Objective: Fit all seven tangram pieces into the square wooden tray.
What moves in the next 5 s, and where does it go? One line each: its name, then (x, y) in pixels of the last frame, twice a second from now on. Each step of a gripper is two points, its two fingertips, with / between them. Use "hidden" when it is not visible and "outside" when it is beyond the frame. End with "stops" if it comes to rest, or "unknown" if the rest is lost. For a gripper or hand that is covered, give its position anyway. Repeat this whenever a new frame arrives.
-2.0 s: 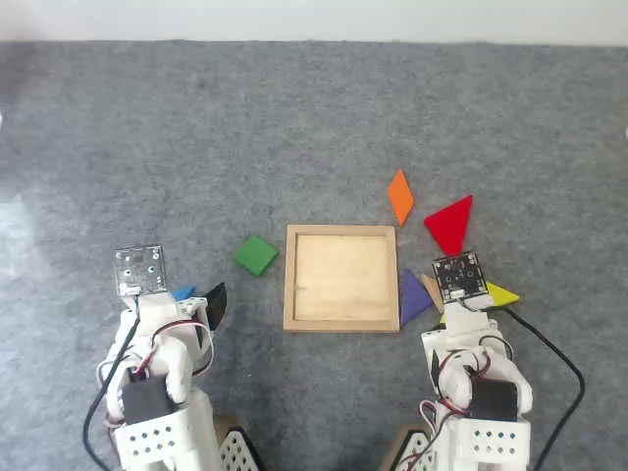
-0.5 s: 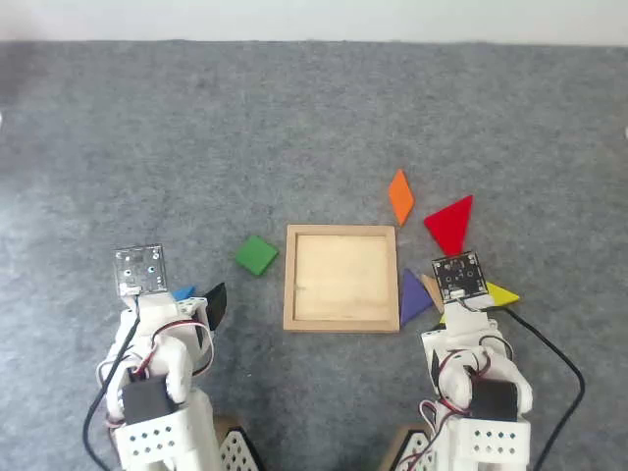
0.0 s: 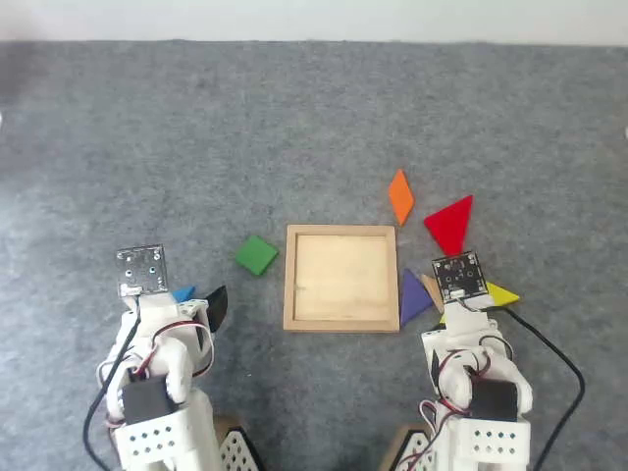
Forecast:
left gripper: (154, 292)/(225, 286) (153, 285)/(223, 285) (145, 272)/(216, 277) (133, 261)/(208, 272) (146, 266)/(221, 282) (157, 259)/(229, 263) (169, 253)/(237, 244) stops
right gripper: (452, 302)/(465, 300) (457, 302)/(470, 299) (460, 300)/(473, 297) (464, 295)/(478, 291) (468, 279)/(487, 274) (453, 244)/(479, 242) (438, 208)/(471, 210) (436, 207)/(475, 210) (433, 209)/(474, 213) (433, 208)/(471, 217) (433, 207)/(467, 220)

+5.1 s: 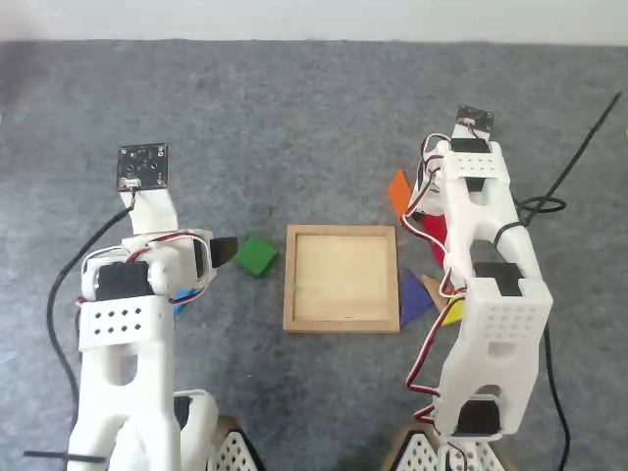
red large triangle: (446, 227) (439, 223) (371, 242) (335, 253) (344, 247) stops
left gripper: (169, 253)/(237, 244) (169, 252)/(237, 241) (169, 252)/(237, 241) (139, 252)/(206, 235) (63, 254)/(123, 224) (42, 257)/(99, 223) (43, 257)/(100, 223) (43, 257)/(101, 222) (52, 256)/(112, 223) (74, 253)/(136, 225) (97, 251)/(161, 228)
right gripper: (433, 207)/(466, 221) (424, 208)/(459, 212) (362, 255)/(368, 229) (338, 277)/(323, 241) (339, 272)/(333, 234) (341, 273)/(338, 233) (342, 273)/(341, 229) (358, 262)/(362, 216) (392, 251)/(412, 216) (420, 263)/(452, 247) (449, 275)/(492, 278)

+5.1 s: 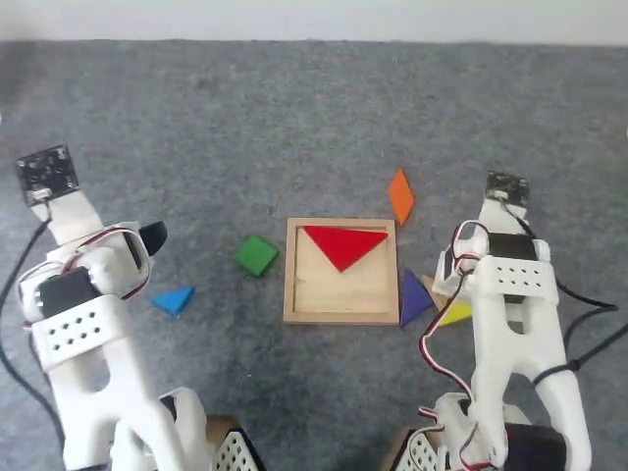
yellow large triangle: (474, 297) (474, 297) (474, 297) (473, 296) (471, 296) (469, 288) (469, 288) (469, 289) (468, 289) (469, 285) (470, 280)
right gripper: (454, 278)/(500, 285) (452, 274)/(490, 297) (448, 278)/(483, 311) (450, 275)/(485, 308) (452, 273)/(486, 305) (450, 258)/(488, 282) (442, 270)/(489, 281) (434, 282)/(485, 286) (435, 282)/(488, 285) (430, 270)/(485, 273) (424, 257)/(479, 257)

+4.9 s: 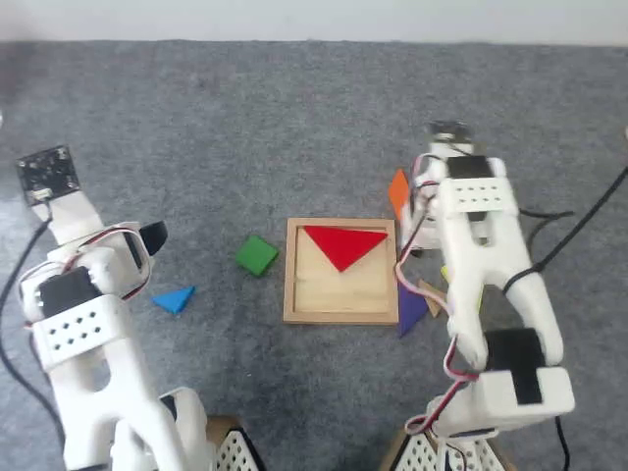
yellow large triangle: (470, 281) (470, 278) (470, 278) (470, 278) (467, 276) (462, 266) (456, 255) (456, 255) (456, 255) (460, 251) (463, 247)
right gripper: (421, 255)/(476, 255) (438, 263)/(493, 263) (441, 275)/(495, 277) (441, 271)/(490, 276) (439, 267)/(488, 273) (439, 252)/(486, 262) (438, 237)/(483, 251) (429, 234)/(477, 254) (431, 239)/(477, 259) (437, 240)/(476, 258) (442, 233)/(479, 254)

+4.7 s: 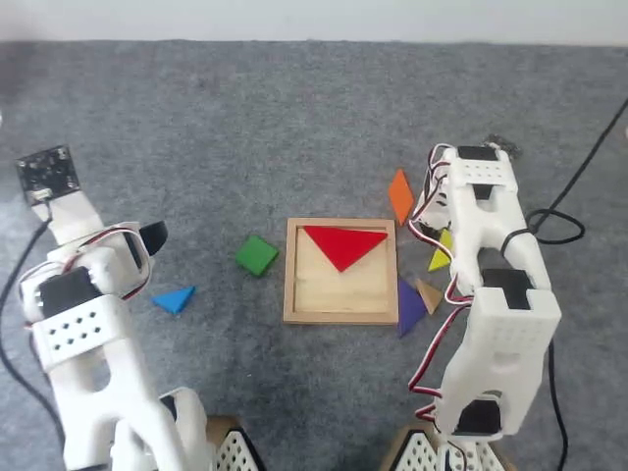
yellow large triangle: (462, 248) (463, 247) (464, 245) (464, 244) (458, 242) (399, 242) (371, 344) (369, 412) hidden hidden hidden
left gripper: (101, 250)/(166, 229) (101, 250)/(166, 229) (101, 250)/(166, 229) (101, 250)/(166, 229) (101, 250)/(166, 229) (101, 250)/(166, 229) (95, 251)/(159, 227) (91, 251)/(153, 226) stops
right gripper: (439, 238)/(476, 256) (445, 230)/(480, 252) (451, 222)/(485, 249) (454, 217)/(487, 246) (449, 217)/(482, 244) (376, 251)/(402, 237) (347, 278)/(347, 245) (389, 334)/(378, 298) (407, 380)/(396, 343) (391, 405)/(375, 368) (375, 430)/(355, 393)

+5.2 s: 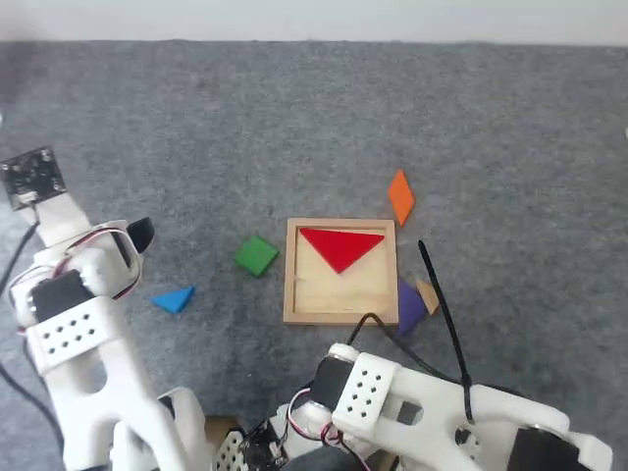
left gripper: (89, 250)/(151, 224) (89, 250)/(151, 224) (89, 250)/(151, 224) (89, 250)/(151, 224) (89, 250)/(151, 224) (167, 289)/(210, 290) (264, 339)/(283, 374) (344, 382)/(344, 445) (355, 401)/(358, 464) (354, 393)/(372, 451) (353, 389)/(373, 445)
right gripper: (369, 441)/(346, 402) (366, 439)/(344, 401) (363, 437)/(342, 400) (361, 433)/(341, 399) (356, 424)/(337, 390) (414, 393)/(412, 375) (487, 357)/(507, 358) (547, 330)/(584, 347) (551, 335)/(588, 355) (554, 338)/(590, 359) outside

